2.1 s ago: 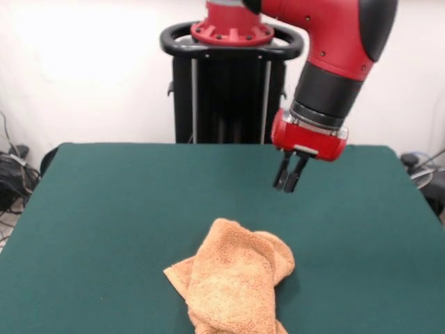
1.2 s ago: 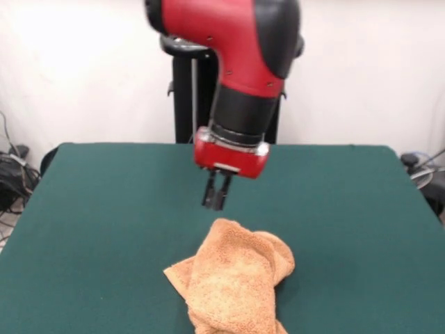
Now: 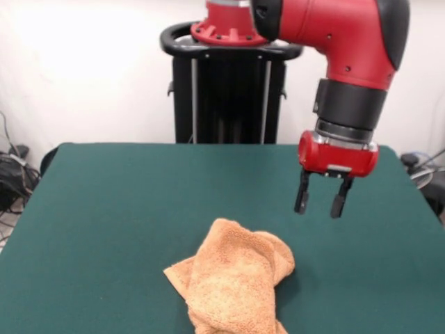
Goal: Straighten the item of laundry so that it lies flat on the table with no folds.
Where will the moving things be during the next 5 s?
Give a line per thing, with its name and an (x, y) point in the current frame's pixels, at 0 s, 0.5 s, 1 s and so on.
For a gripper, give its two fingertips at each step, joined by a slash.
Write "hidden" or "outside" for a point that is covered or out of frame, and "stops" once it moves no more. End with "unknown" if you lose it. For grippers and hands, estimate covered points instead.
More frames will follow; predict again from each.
orange towel: (232, 280) (232, 280) (232, 280) (233, 279) (233, 277) (240, 269) (249, 245) (236, 217) (212, 201) (205, 176) (212, 161)
gripper: (317, 214)/(313, 214) (333, 210)/(308, 207) (302, 241)/(276, 235) (266, 265)/(243, 261) (265, 273)/(245, 270) (258, 266)/(258, 266) (280, 235)/(280, 235) (260, 188)/(260, 188) (215, 172)/(215, 172) (209, 137)/(209, 137) (213, 113)/(213, 113)

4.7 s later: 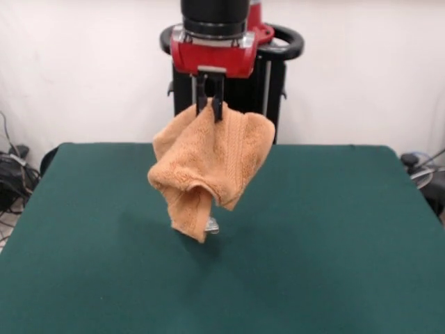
orange towel: (209, 164) (214, 160) (242, 199) (268, 196) (281, 188) (244, 177) (146, 178) (136, 204) (207, 250) (234, 241) (244, 233)
gripper: (212, 124)/(212, 124) (217, 112)/(217, 112) (236, 142)/(236, 142) (292, 151)/(292, 151) (311, 139)/(311, 139) (282, 127)/(282, 127) (171, 125)/(171, 125) (118, 132)/(118, 132) (230, 197)/(230, 197) (279, 206)/(279, 206) (299, 201)/(287, 202)

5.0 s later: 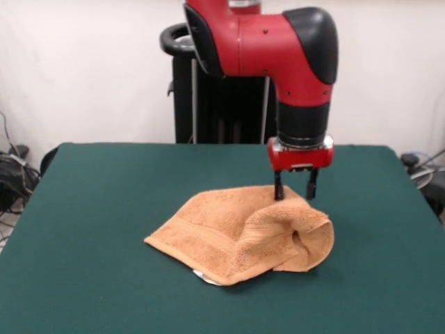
gripper: (311, 194)/(289, 196) (302, 166)/(277, 165) (279, 160)/(251, 156) (250, 198)/(223, 192) (220, 230)/(194, 224) (179, 247)/(154, 241) (186, 250)/(163, 246) (205, 239)/(182, 236) (211, 248)/(189, 245) (207, 249)/(190, 247) (197, 249)/(197, 249)

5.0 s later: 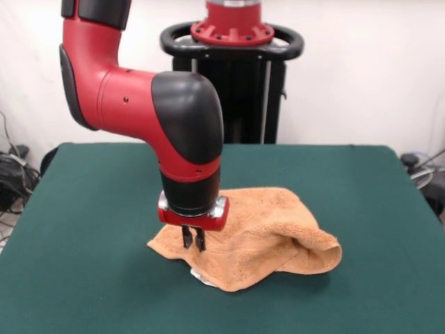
orange towel: (246, 237) (240, 234) (233, 231) (243, 216) (284, 194) (286, 191) (211, 203) (187, 207) (186, 209) (189, 208) (192, 206)
gripper: (197, 248)/(197, 248) (190, 229)/(190, 229) (158, 198)/(158, 198) (199, 159)/(199, 159) (307, 93)/(307, 93) (277, 103)/(277, 103) (148, 131)/(148, 131) (118, 144)/(118, 144) (132, 155)/(132, 155) (150, 155)/(150, 155) (179, 130)/(179, 130)

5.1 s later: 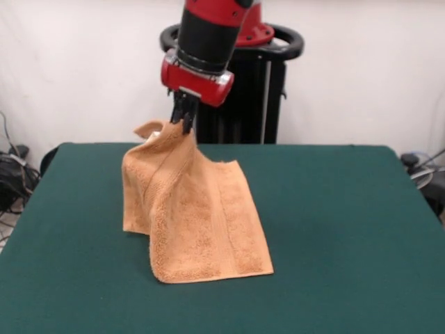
orange towel: (193, 205) (183, 210) (158, 226) (132, 220) (132, 213) (124, 216) (124, 216) (124, 216) (123, 217) (120, 221) (117, 222)
gripper: (181, 130)/(181, 130) (169, 139)/(169, 139) (109, 174)/(109, 174) (61, 167)/(61, 167) (94, 150)/(94, 150) (130, 149)/(112, 142) (142, 152)/(121, 144) (171, 216)/(147, 208) (174, 251)/(151, 245) (161, 280)/(138, 273) (152, 279)/(139, 275)

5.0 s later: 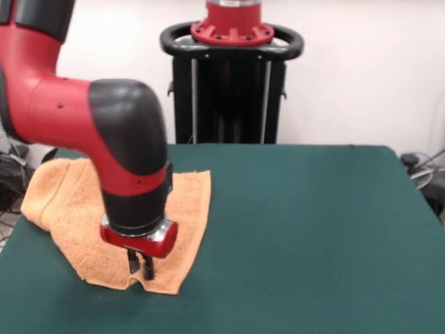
orange towel: (117, 222) (117, 223) (123, 227) (162, 230) (190, 225) (190, 221) (194, 221) stops
gripper: (151, 279)/(139, 275) (145, 277)/(145, 277) (165, 279)/(165, 279) (240, 265)/(240, 265) (293, 227)/(293, 227) (283, 205)/(283, 205) (259, 205)/(240, 196) (214, 207)/(194, 197) (157, 211)/(138, 199) (139, 199)/(122, 188) (175, 187)/(159, 178)

